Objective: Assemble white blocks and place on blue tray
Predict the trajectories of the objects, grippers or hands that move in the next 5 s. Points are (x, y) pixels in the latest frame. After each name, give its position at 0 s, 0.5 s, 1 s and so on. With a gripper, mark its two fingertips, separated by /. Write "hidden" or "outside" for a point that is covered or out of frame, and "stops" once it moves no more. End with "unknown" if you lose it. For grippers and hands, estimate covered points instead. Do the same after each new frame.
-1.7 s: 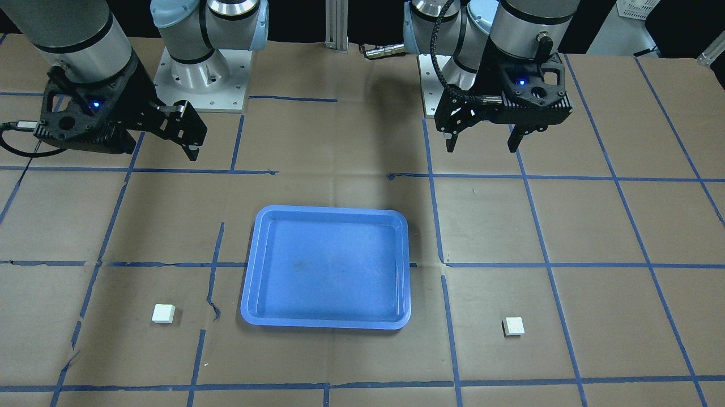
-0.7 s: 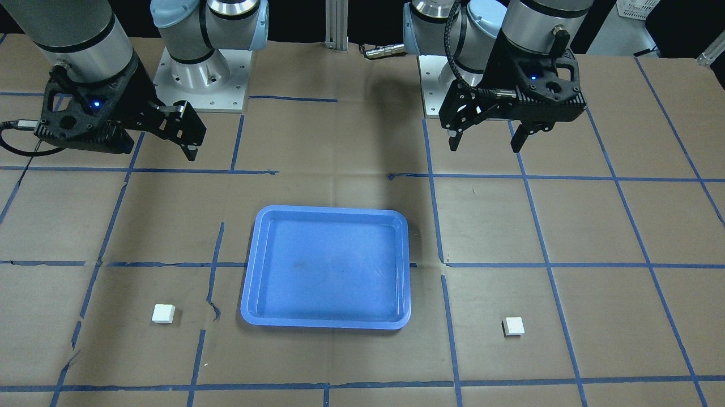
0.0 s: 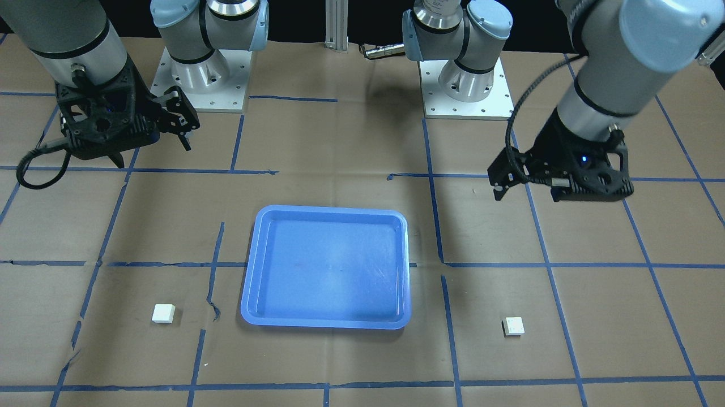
small white block: (513, 327) (513, 327) (513, 327) (513, 327) (513, 327) (513, 327) (515, 326) (442, 297) (363, 266) (340, 251) (334, 253)
robot's left gripper: (551, 200)/(498, 199) (548, 280)/(501, 280) (542, 315)/(499, 317) (534, 320)/(495, 321) (533, 330)/(495, 330) (526, 331)/(497, 331) (519, 328)/(502, 327) (449, 310)/(432, 301) (362, 277)/(353, 263) (336, 259)/(336, 245) (330, 257)/(331, 243)
robot's right gripper: (186, 149)/(126, 165) (140, 155)/(92, 195) (90, 190)/(59, 241) (92, 237)/(69, 293) (115, 270)/(99, 324) (148, 275)/(136, 323) (163, 275)/(150, 319) (166, 286)/(153, 328) (166, 288)/(153, 329) (166, 290)/(154, 328) (167, 295)/(158, 325)

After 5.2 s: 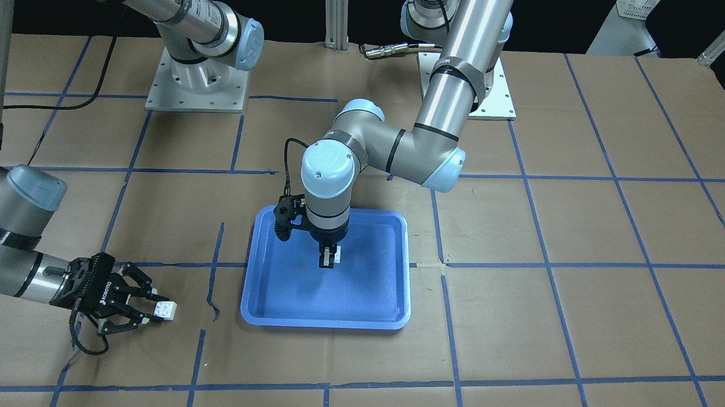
small white block: (165, 311) (152, 320) (167, 302) (198, 270) (245, 261) (282, 256) (295, 260) (305, 258) (313, 254) stops
robot's left gripper: (327, 262)/(328, 248) (325, 265)/(326, 245) (340, 253)/(340, 215) (415, 199)/(398, 159) (475, 173)/(432, 144) (493, 153)/(438, 145) stops
robot's right gripper: (167, 301)/(162, 319) (156, 310)/(151, 327) (149, 300)/(142, 319) (198, 264)/(194, 282) (251, 252)/(249, 268) (286, 248)/(284, 263) (300, 255)/(298, 270) (308, 249)/(306, 263) stops

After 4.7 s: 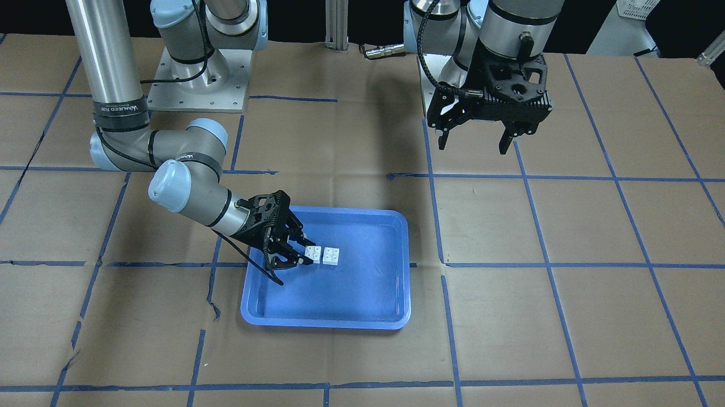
robot's right gripper: (313, 247)/(311, 262) (314, 247)/(312, 261) (316, 247)/(314, 261) (317, 245)/(314, 262) (314, 235)/(308, 271) (311, 242)/(299, 281) (295, 243)/(269, 281) (272, 241)/(230, 263) (254, 227)/(209, 230) (224, 206)/(174, 197) (203, 179)/(149, 165)

